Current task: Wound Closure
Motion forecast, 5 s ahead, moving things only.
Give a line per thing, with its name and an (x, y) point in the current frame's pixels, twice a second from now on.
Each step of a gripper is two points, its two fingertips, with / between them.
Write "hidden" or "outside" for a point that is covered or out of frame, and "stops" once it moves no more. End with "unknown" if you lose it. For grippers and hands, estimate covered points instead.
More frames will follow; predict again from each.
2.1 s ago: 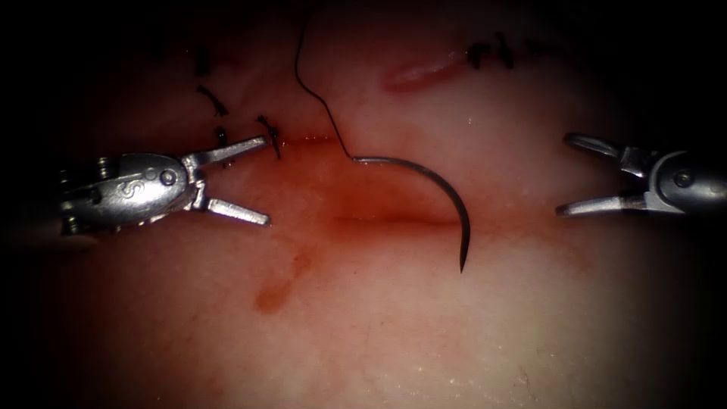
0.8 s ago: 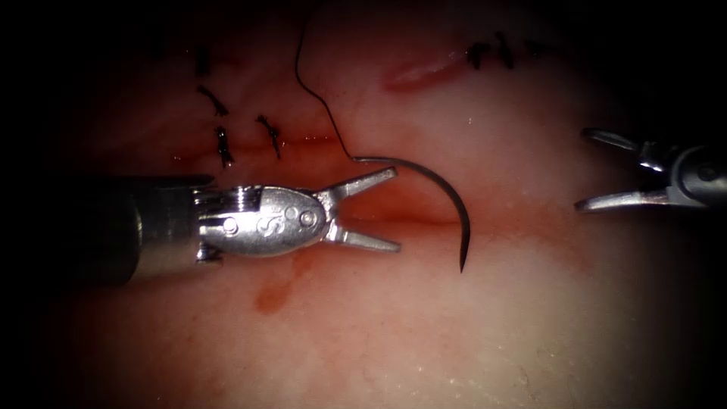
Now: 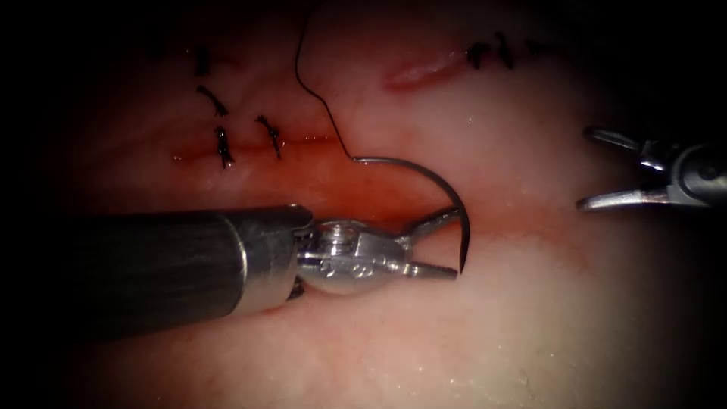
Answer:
curved suture needle: (429, 189) (435, 190) (441, 191) (399, 181) (354, 193) (355, 196) (356, 199) (359, 204) (362, 209) stops
left gripper: (459, 210)/(458, 274) (480, 223)/(478, 269) (502, 235)/(498, 264) (471, 252)/(468, 269) (402, 281)/(396, 295) (403, 286)/(396, 298) (403, 292)/(396, 302) (406, 298)/(398, 307) (409, 304)/(401, 312) (410, 306)/(402, 314) (413, 303)/(395, 318)
right gripper: (584, 132)/(577, 206) (583, 132)/(576, 206) (582, 132)/(575, 207) (579, 132)/(571, 207) (491, 105)/(478, 166) (441, 108)/(433, 163) (391, 111)/(387, 160) (361, 120)/(357, 167) (336, 131)/(329, 177) (333, 136)/(326, 184) (331, 144)/(325, 185)

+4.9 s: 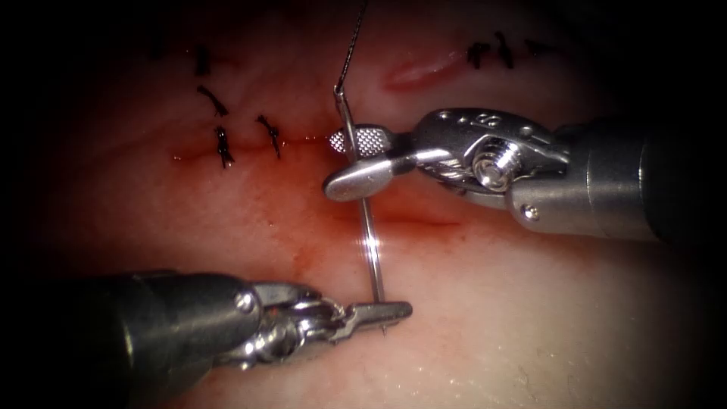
curved suture needle: (365, 211) (375, 197) (390, 162) (390, 139) (390, 116) (377, 117) (373, 118) (363, 118) (365, 128) (363, 144) (363, 161)
left gripper: (411, 308)/(403, 316) (421, 282)/(363, 328) (361, 231)/(321, 315) (366, 236)/(344, 286) (371, 241)/(367, 257) (377, 261)/(377, 272) (368, 266)/(368, 276) (366, 268)/(366, 278) (361, 271)/(361, 281) (354, 271)/(354, 284) (344, 269)/(344, 282)
right gripper: (331, 141)/(324, 189) (332, 155)/(329, 172) (348, 114)/(346, 133) (352, 90)/(351, 110) (357, 67)/(356, 86) (346, 69)/(345, 89) (344, 68)/(344, 92) (335, 70)/(334, 94) (335, 81)/(335, 105) (333, 100)/(333, 122) (338, 118)/(337, 139)

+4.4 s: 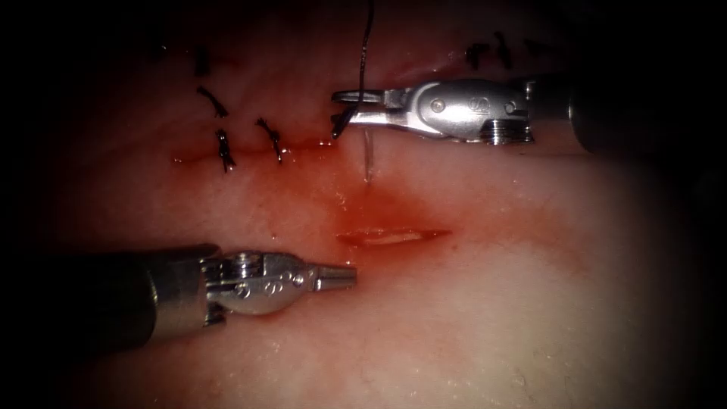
curved suture needle: (362, 141) (363, 158) (364, 175) (363, 187) (361, 193) (359, 196) (360, 204) (363, 218) (373, 209) (382, 192) (383, 183)
left gripper: (357, 272)/(357, 284) (346, 270)/(346, 283) (335, 268)/(335, 281) (308, 259)/(308, 275) (288, 252)/(288, 269) (281, 247)/(281, 265) (277, 244)/(277, 262) (280, 244)/(280, 261) (332, 252)/(332, 264) (369, 256)/(369, 265) (373, 254)/(373, 264)
right gripper: (332, 97)/(332, 118) (337, 114)/(336, 136) (343, 132)/(340, 153) (344, 144)/(341, 165) (340, 151)/(338, 172) (338, 156)/(336, 177) (339, 165)/(338, 187) (342, 182)/(342, 203) (354, 172)/(353, 193) (362, 150)/(361, 172) (361, 137)/(361, 160)

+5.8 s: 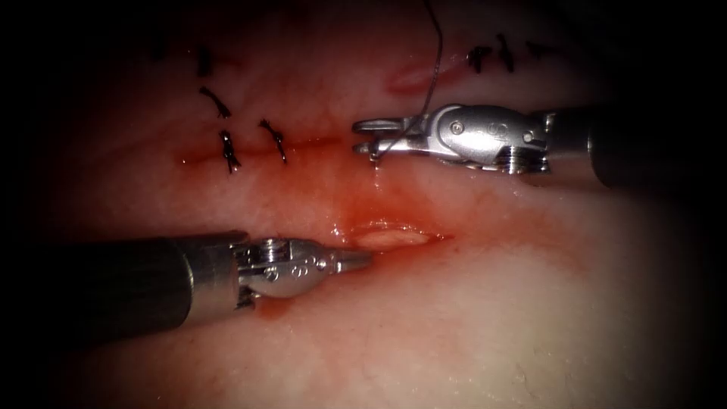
curved suture needle: (376, 174) (373, 147) (369, 121) (366, 116) (365, 145) (368, 173) (366, 184) (362, 192) (358, 200) (354, 204) (359, 212)
left gripper: (371, 254)/(371, 264) (371, 259)/(371, 269) (370, 264)/(370, 274) (366, 269)/(366, 279) (358, 274)/(358, 284) (354, 276)/(354, 287) stops
right gripper: (353, 126)/(353, 148) (350, 101)/(348, 120) (346, 76)/(344, 93) (343, 73)/(340, 89) (340, 103)/(337, 122) (346, 131)/(344, 148) (346, 142)/(345, 159) (340, 150)/(339, 167) (337, 160)/(335, 177) (334, 170)/(331, 187) (337, 177)/(334, 195)

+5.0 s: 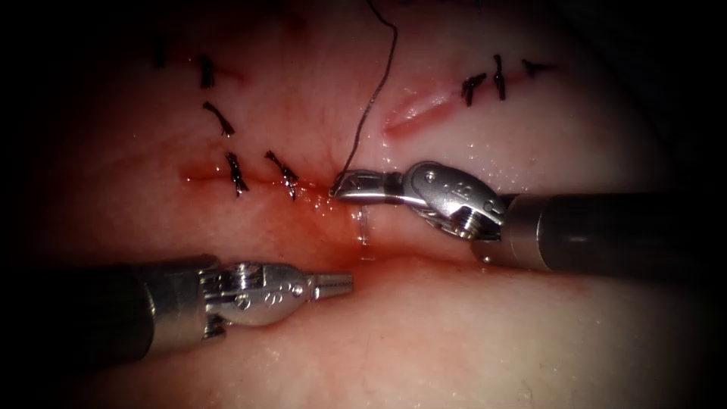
curved suture needle: (359, 212) (358, 219) (357, 225) (358, 228) (363, 221) (365, 211) (365, 205) (366, 189) (370, 159) (369, 139) (367, 122)
right gripper: (337, 177)/(334, 195) (340, 189)/(338, 208) (342, 202)/(342, 220) (344, 209)/(345, 227) (347, 195)/(348, 219) (353, 168)/(353, 224) (342, 157)/(339, 200) (341, 147)/(339, 167) (343, 119)/(342, 133) (344, 115)/(342, 122) (342, 100)/(341, 106)

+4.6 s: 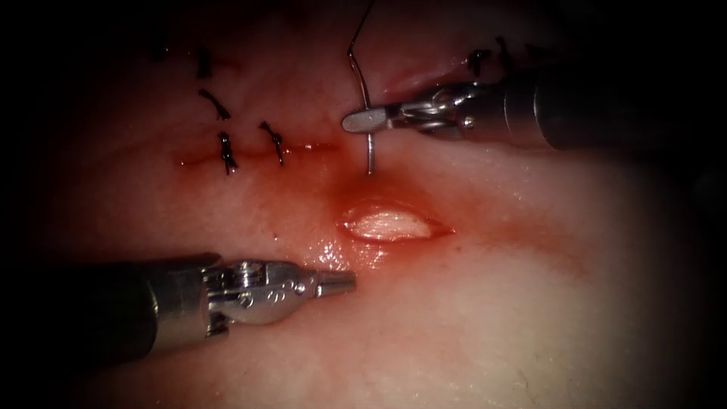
curved suture needle: (368, 140) (367, 118) (361, 100) (356, 120) (350, 138) (348, 154) (353, 175) (357, 186) (359, 187) (365, 186) (367, 201)
right gripper: (343, 117)/(342, 124) (342, 95)/(341, 101) (335, 73)/(333, 80) (329, 95)/(327, 101) (323, 116)/(321, 122) (319, 134)/(318, 140) (326, 159)/(325, 165) (328, 155)/(331, 167) (323, 122)/(324, 146) (329, 104)/(327, 123) (349, 120)/(347, 136)

